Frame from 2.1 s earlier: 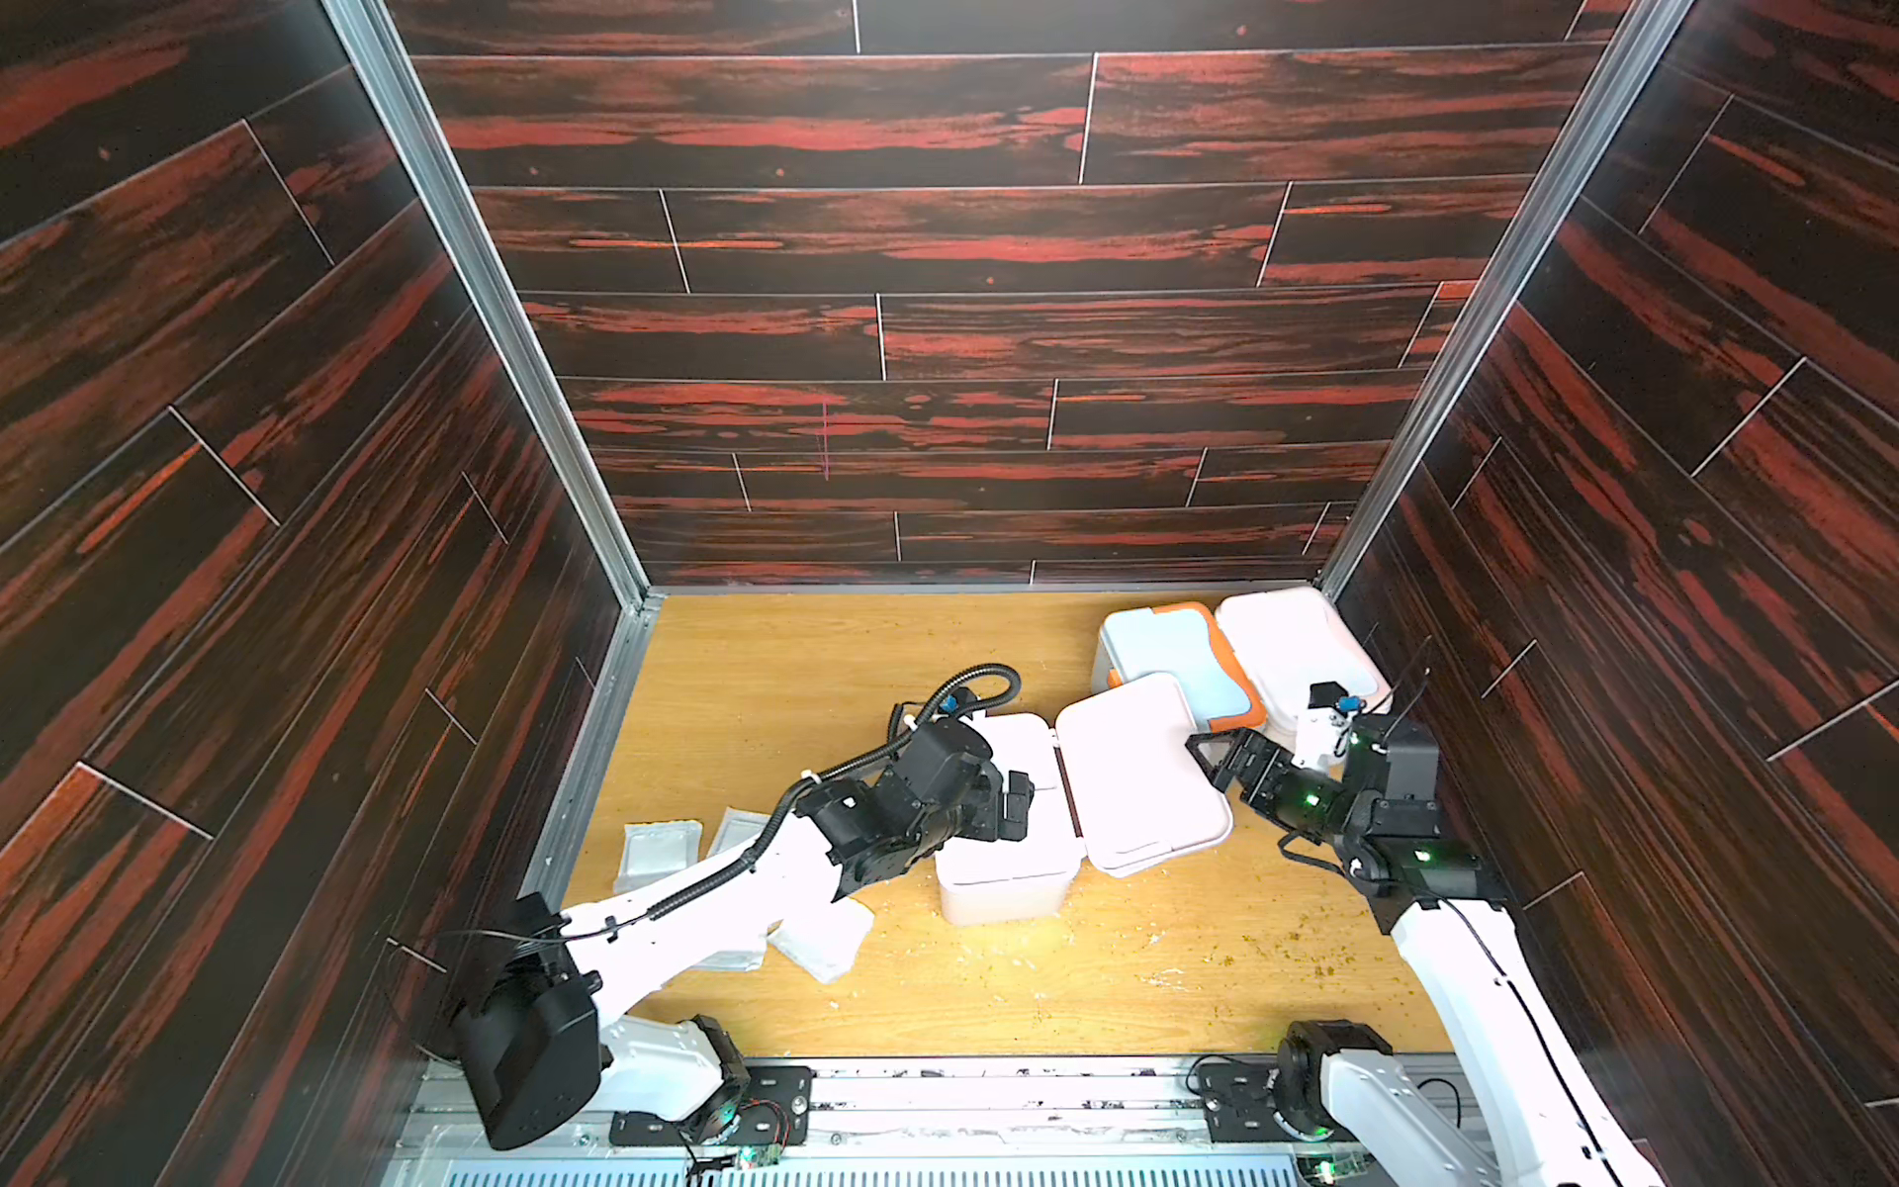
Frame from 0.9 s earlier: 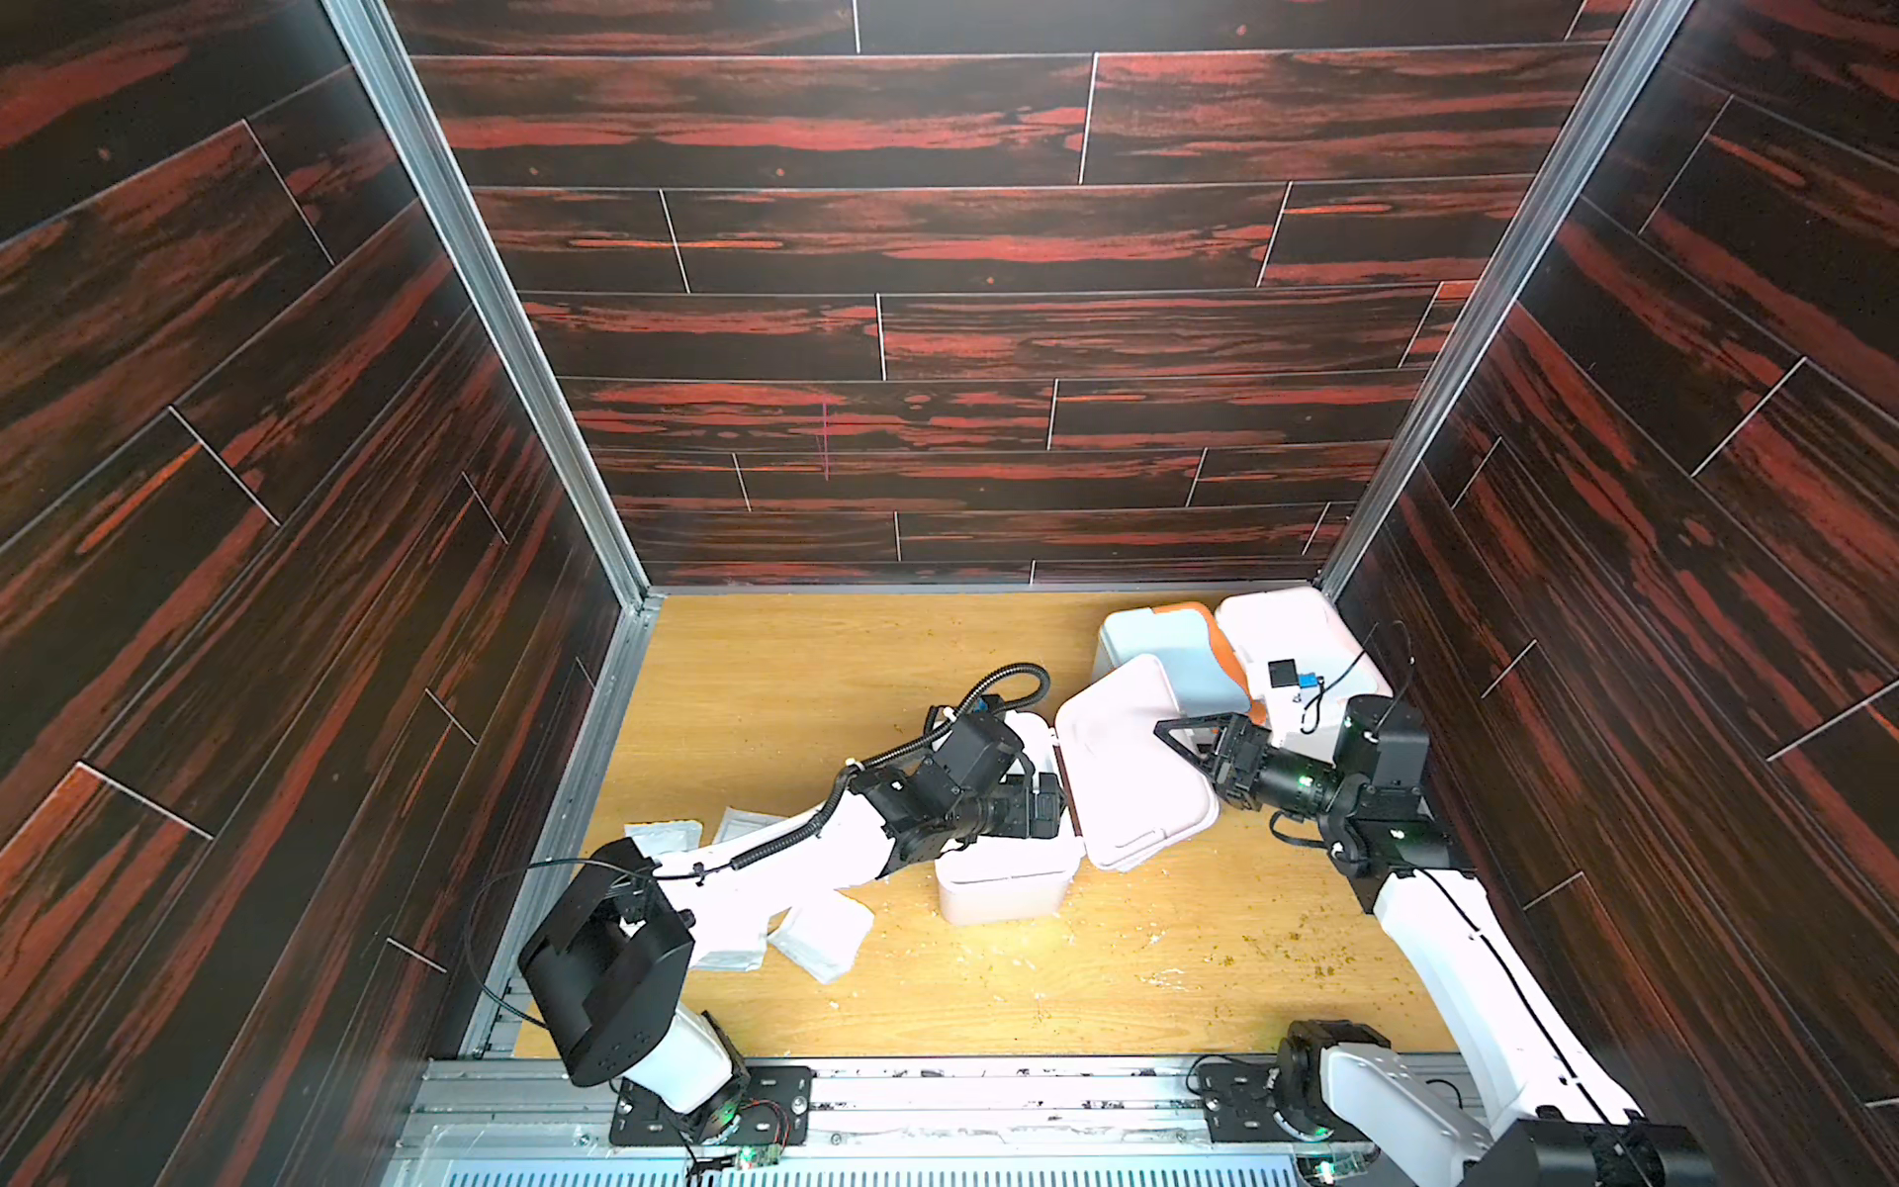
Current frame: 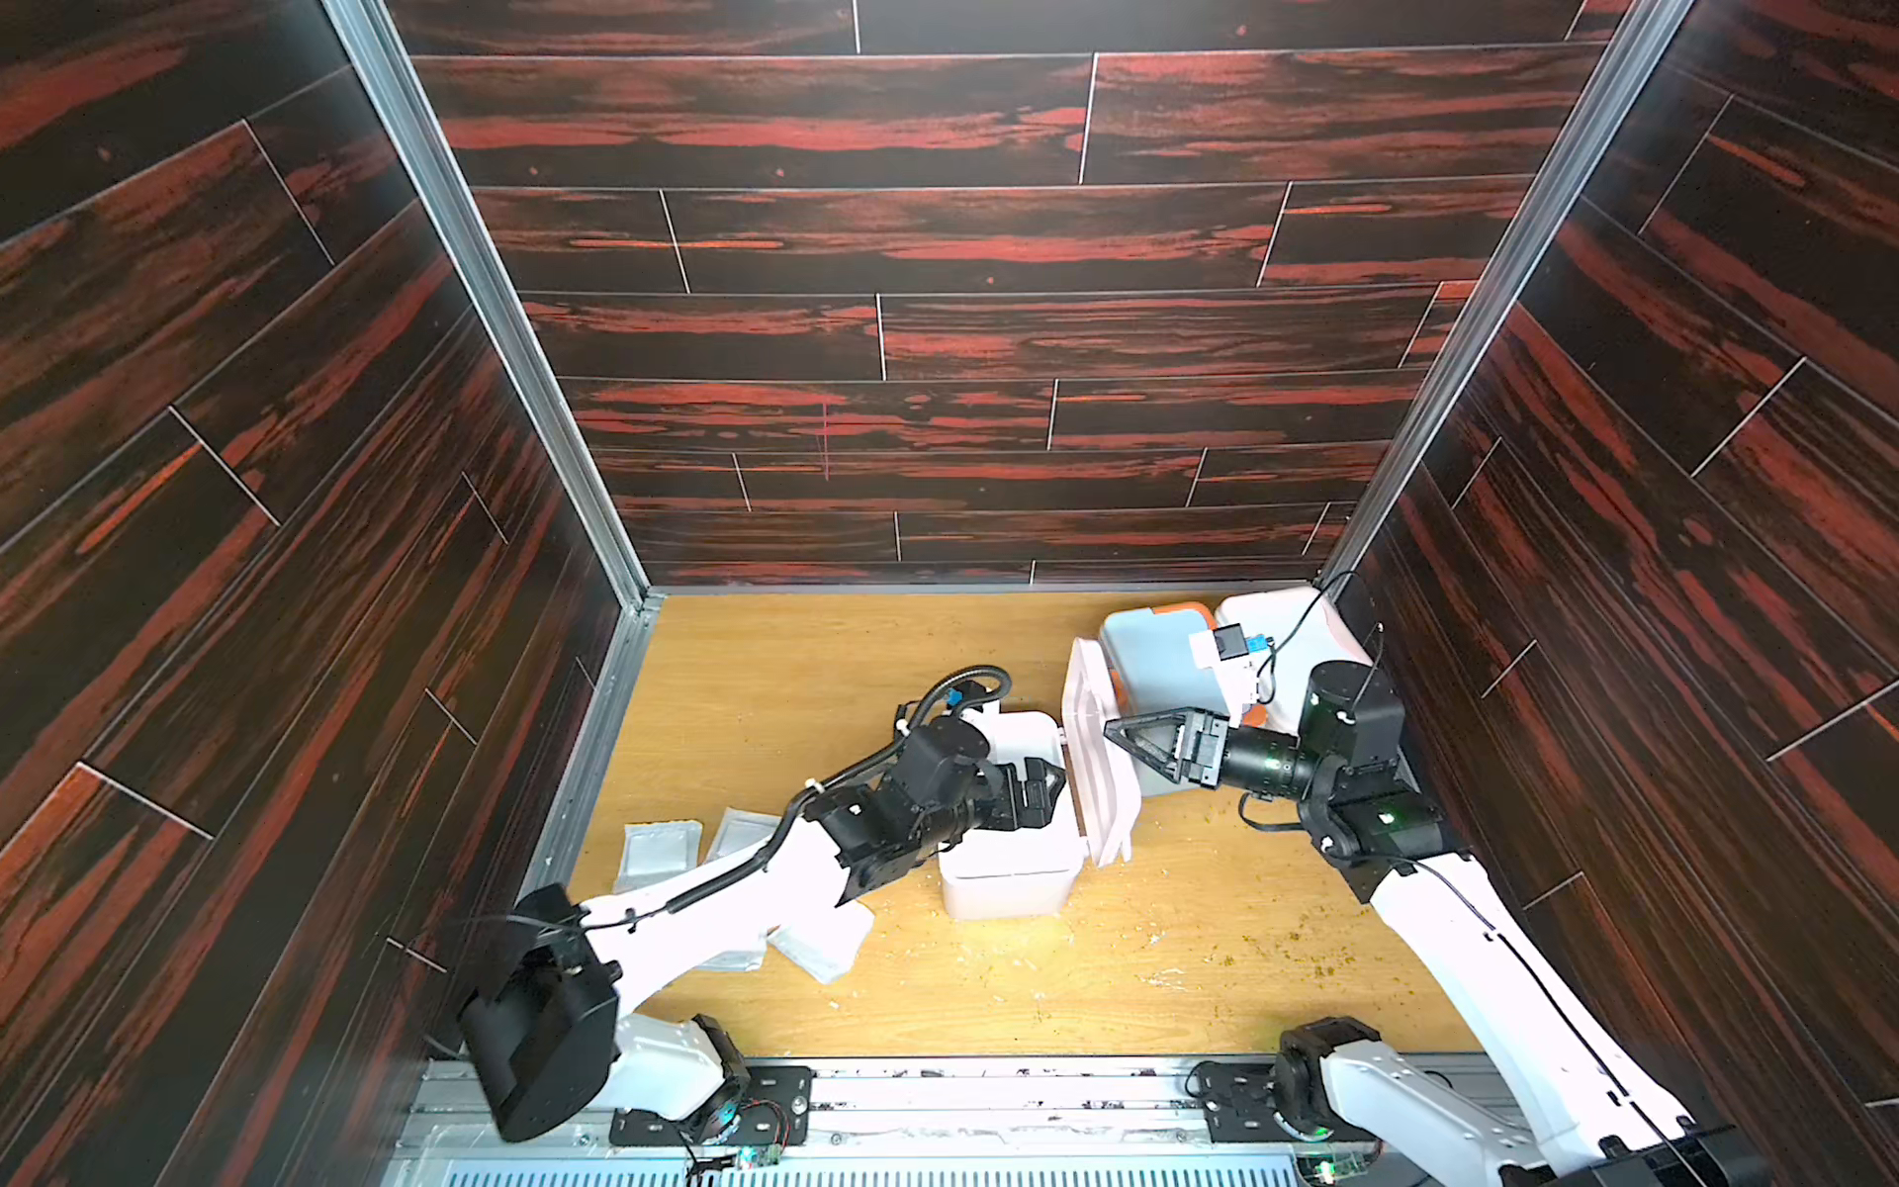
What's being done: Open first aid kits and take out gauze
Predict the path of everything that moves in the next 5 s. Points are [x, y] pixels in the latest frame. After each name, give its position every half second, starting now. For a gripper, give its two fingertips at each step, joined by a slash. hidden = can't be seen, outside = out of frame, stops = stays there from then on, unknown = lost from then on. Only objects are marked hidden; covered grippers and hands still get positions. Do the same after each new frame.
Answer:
white first aid box with hinged lid: [1041, 789] [1018, 798] [1010, 806] stops
robot's left gripper: [995, 775]/[1063, 776] [900, 758]/[973, 754] [848, 778]/[923, 771] [843, 799]/[909, 781] [876, 801]/[917, 767] [911, 806]/[943, 770] [931, 798]/[956, 763] [914, 808]/[946, 772] [892, 798]/[933, 767] [909, 794]/[952, 765] [923, 793]/[966, 767]
robot's right gripper: [1106, 728]/[1123, 730] [1040, 759]/[1065, 750] [1012, 769]/[1056, 758] [1049, 760]/[1099, 753] [1007, 778]/[1044, 762] [993, 790]/[1027, 773] [993, 789]/[1027, 772] [992, 788]/[1025, 771] [999, 794]/[1041, 774] stops

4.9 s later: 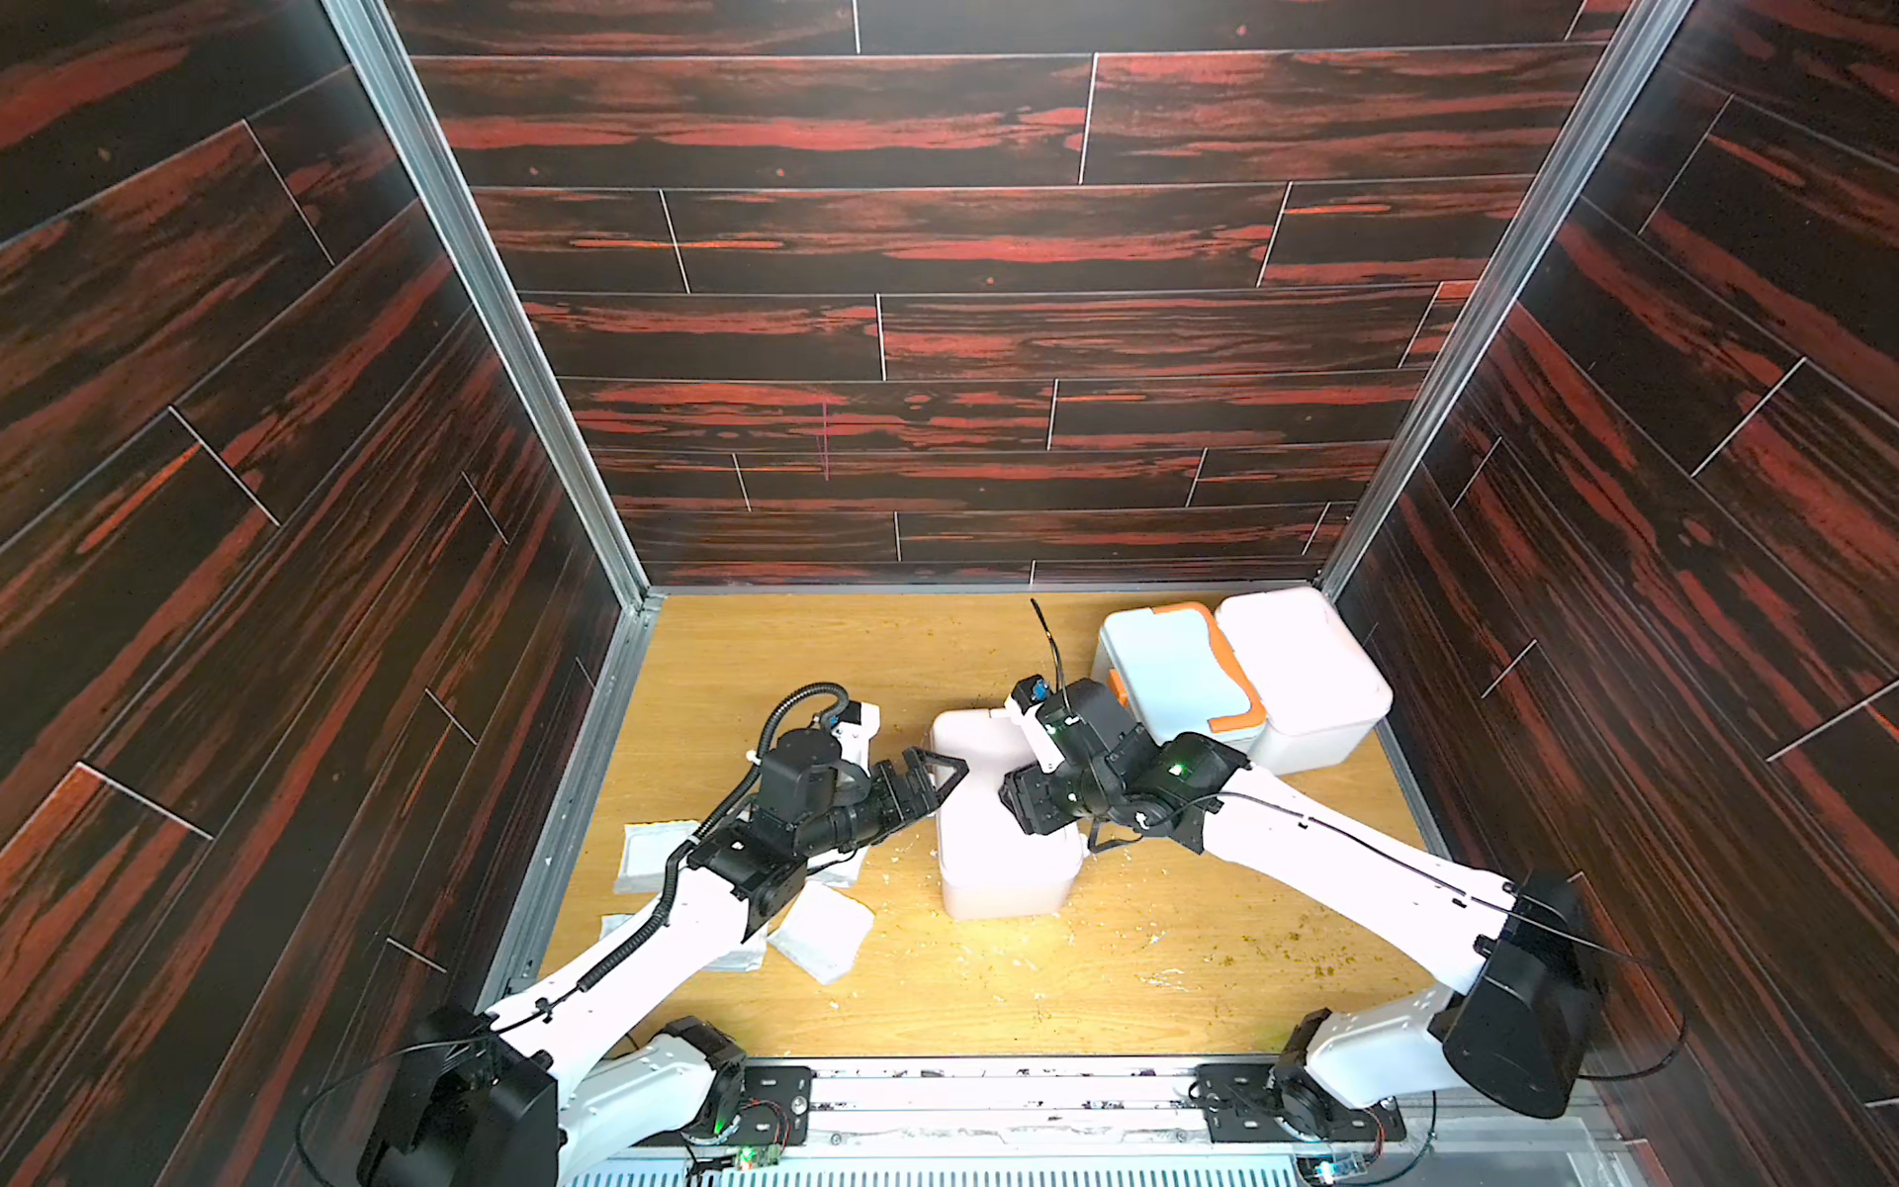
white first aid box with hinged lid: [1006, 810] [1007, 810] [1009, 810] [1007, 806] [1003, 795] [1000, 792] [994, 762] [985, 712] stops
robot's left gripper: [922, 794]/[966, 767] [926, 792]/[969, 765] [916, 793]/[961, 766] [931, 800]/[977, 772] [929, 795]/[976, 767] [901, 780]/[952, 755] [914, 757]/[966, 730] [918, 684]/[964, 654] [905, 690]/[956, 661] [805, 733]/[868, 708] [695, 779]/[771, 751]
robot's right gripper: [1002, 796]/[1044, 777] [1000, 799]/[1042, 779] [1032, 775]/[1091, 756] [1035, 803]/[1079, 795] [1021, 773]/[1067, 768] [1044, 802]/[1097, 789] [1033, 845]/[1079, 833] [1010, 754]/[1056, 751] [1023, 763]/[1081, 758] [1113, 791]/[1181, 778] [1207, 787]/[1291, 796]

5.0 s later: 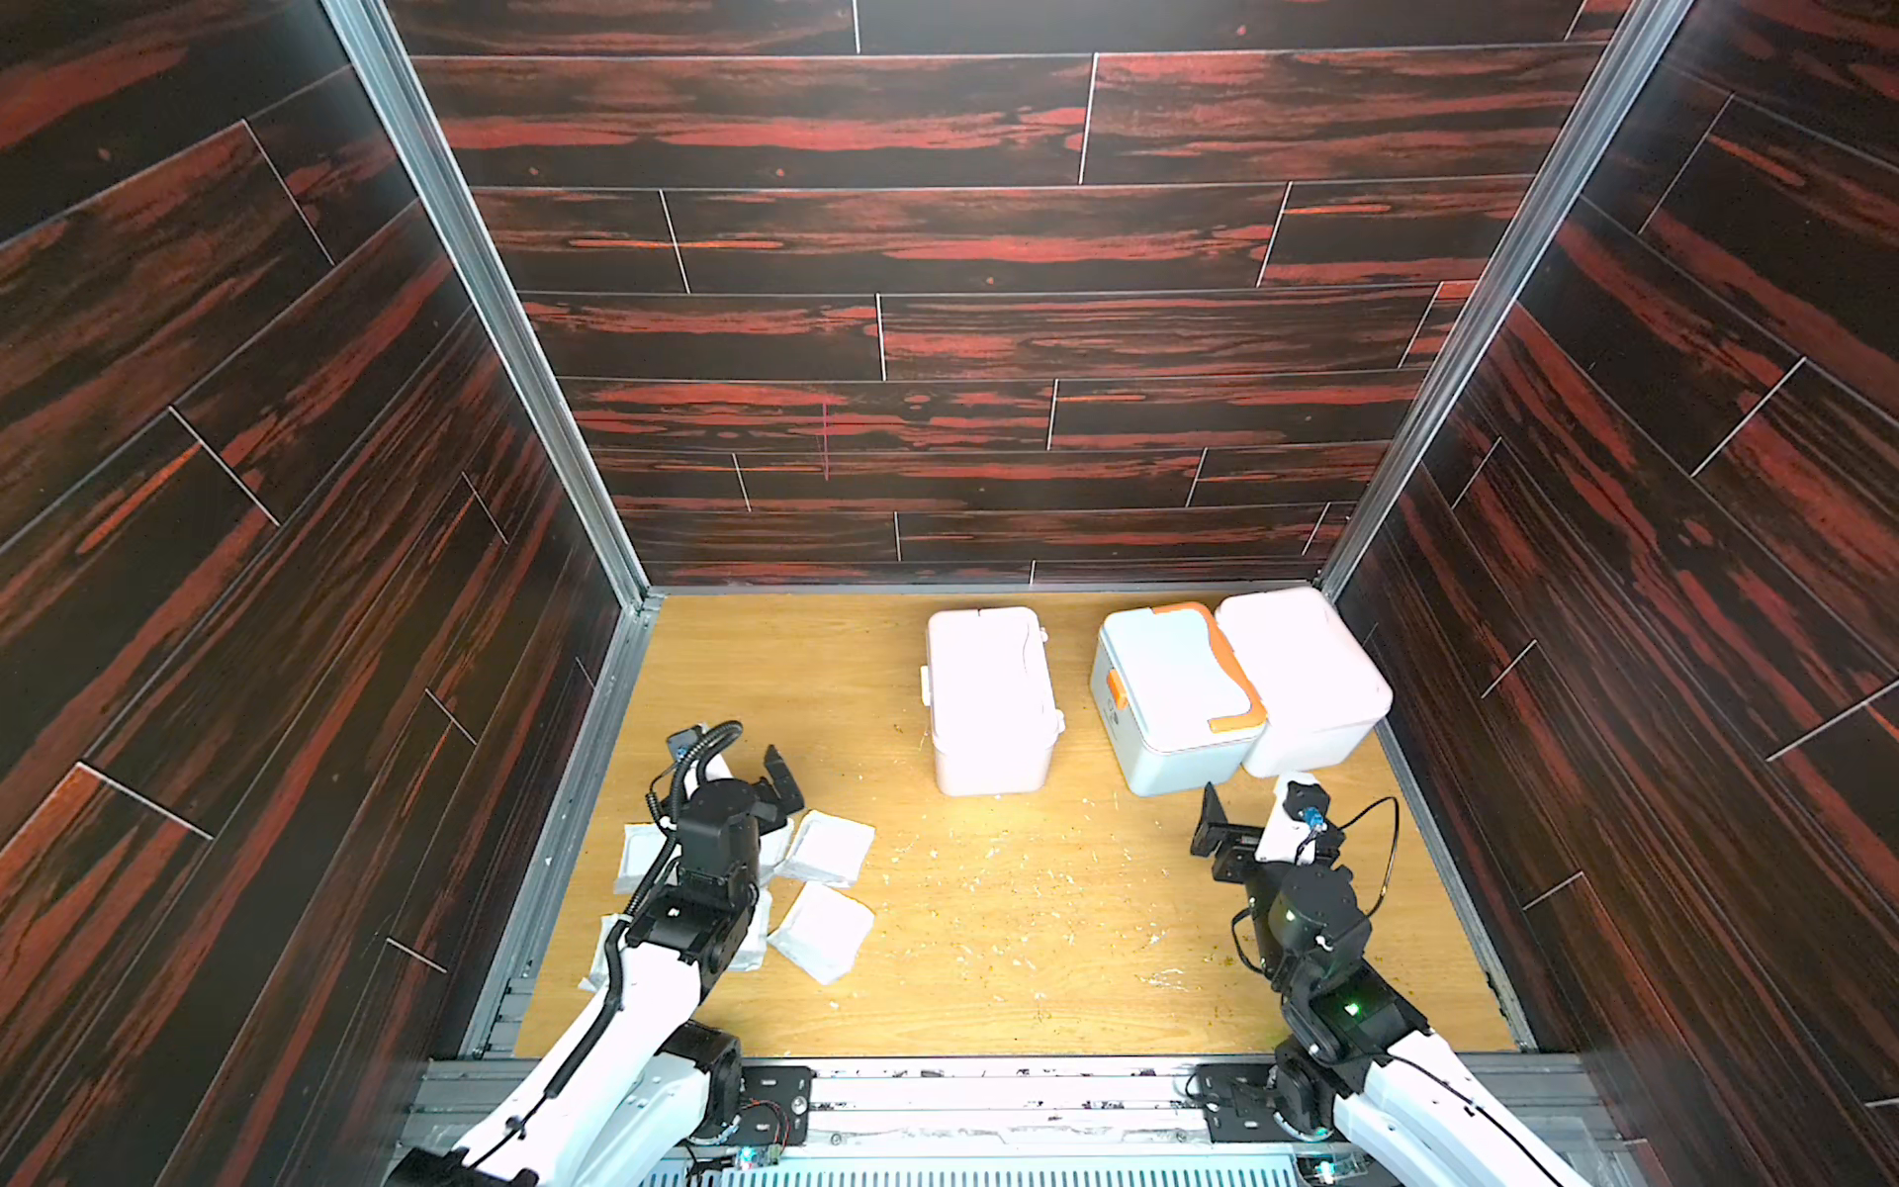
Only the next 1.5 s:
robot's left gripper: [695, 779]/[771, 751] [642, 790]/[715, 755] [661, 775]/[731, 747] [677, 759]/[748, 738]
robot's right gripper: [1207, 787]/[1291, 796] [1219, 763]/[1297, 773] [1228, 746]/[1302, 756] [1222, 730]/[1293, 732]

